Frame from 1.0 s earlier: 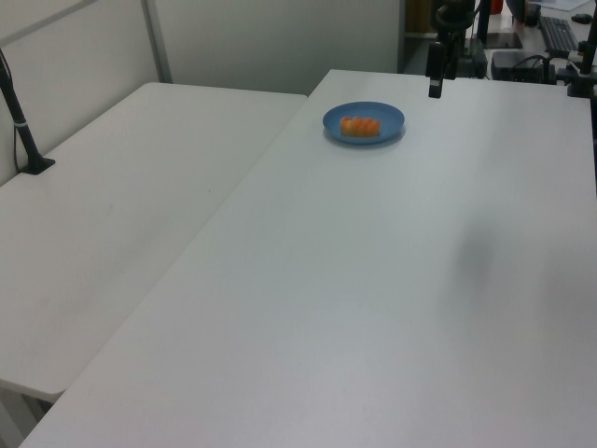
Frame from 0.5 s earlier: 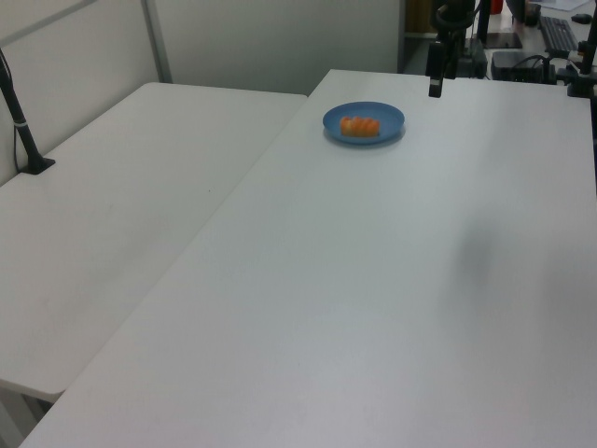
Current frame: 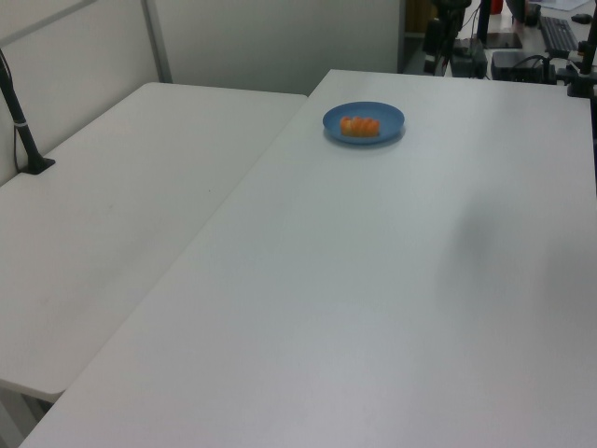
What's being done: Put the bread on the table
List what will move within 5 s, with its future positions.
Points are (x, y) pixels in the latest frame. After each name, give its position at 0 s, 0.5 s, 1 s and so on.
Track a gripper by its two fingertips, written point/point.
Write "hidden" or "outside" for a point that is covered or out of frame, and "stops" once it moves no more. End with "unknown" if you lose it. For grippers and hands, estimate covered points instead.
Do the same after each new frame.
orange bread roll: (360, 127) (360, 127) (360, 127) (360, 127) (360, 127) (358, 127) (357, 122) (356, 111) (360, 109) (382, 123) (416, 158)
gripper: (443, 56)/(427, 71) (412, 49)/(395, 64) (396, 73)/(381, 90) (386, 99)/(371, 117) (380, 112)/(367, 128) (375, 118)/(366, 130) (370, 122)/(366, 128) (368, 111)/(364, 116) (371, 102)/(368, 106) (395, 111)/(392, 115) (428, 146)/(425, 151)

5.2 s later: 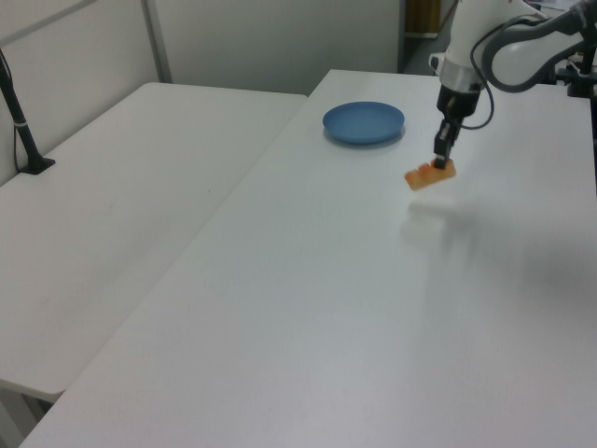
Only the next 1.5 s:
orange bread roll: (430, 175) (463, 190) (468, 200) (468, 200)
gripper: (442, 162)/(439, 167) (472, 175)/(471, 180) (486, 177)/(481, 196) (458, 143)/(453, 168)

